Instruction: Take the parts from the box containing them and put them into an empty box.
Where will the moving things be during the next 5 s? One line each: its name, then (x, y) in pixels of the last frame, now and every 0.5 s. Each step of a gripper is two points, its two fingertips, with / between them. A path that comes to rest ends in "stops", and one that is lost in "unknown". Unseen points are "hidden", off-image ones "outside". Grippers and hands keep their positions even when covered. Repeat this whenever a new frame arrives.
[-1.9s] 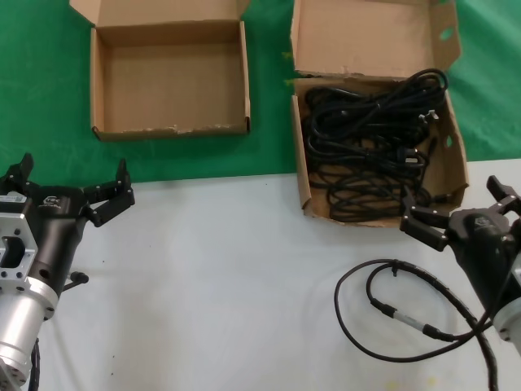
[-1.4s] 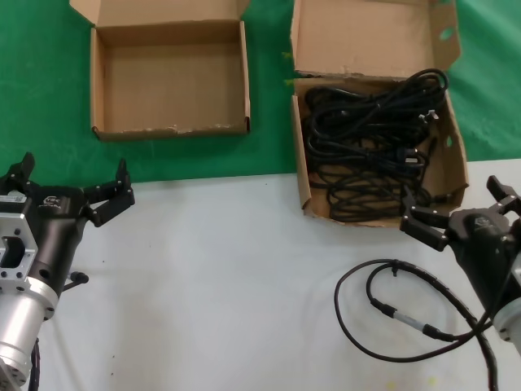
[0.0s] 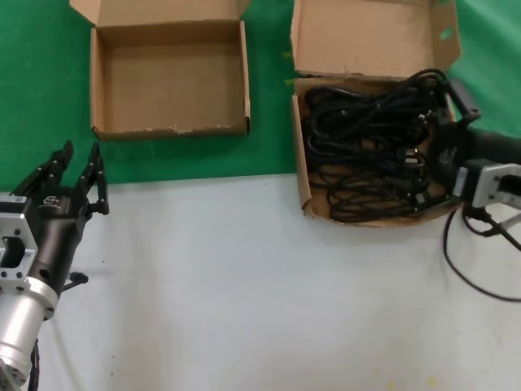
bundled black power cord: (378, 109) (378, 109) (378, 109) (377, 109) (376, 106) (350, 85) (286, 36) (228, 25) (178, 70) (168, 79) (168, 79)
robot's left gripper: (65, 144)/(98, 146) (77, 143)/(87, 144) stops
robot's right gripper: (391, 178)/(407, 92) (390, 166)/(375, 86) (382, 145)/(362, 80) (382, 134)/(368, 90) (379, 121)/(373, 102) (376, 99)/(374, 89) (316, 30)/(314, 19) (205, 17)/(203, 6) (184, 32)/(181, 13) (222, 3)/outside (274, 42)/outside

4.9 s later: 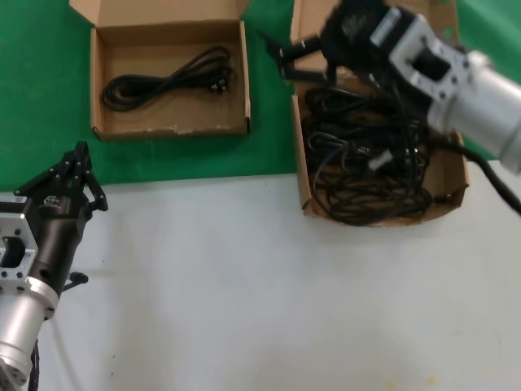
robot's left gripper: (79, 143)/(85, 143) (78, 143)/(86, 143) (70, 145)/(91, 146) (51, 150)/(104, 152) (34, 157)/(113, 159) (25, 162)/(116, 164) stops
robot's right gripper: (268, 26)/outside (279, 67)/outside (293, 81)/(367, 6) (316, 99)/(396, 41) (343, 122)/(426, 80) (372, 150)/(456, 123) (401, 181)/(485, 167) (404, 185)/(488, 172) stops

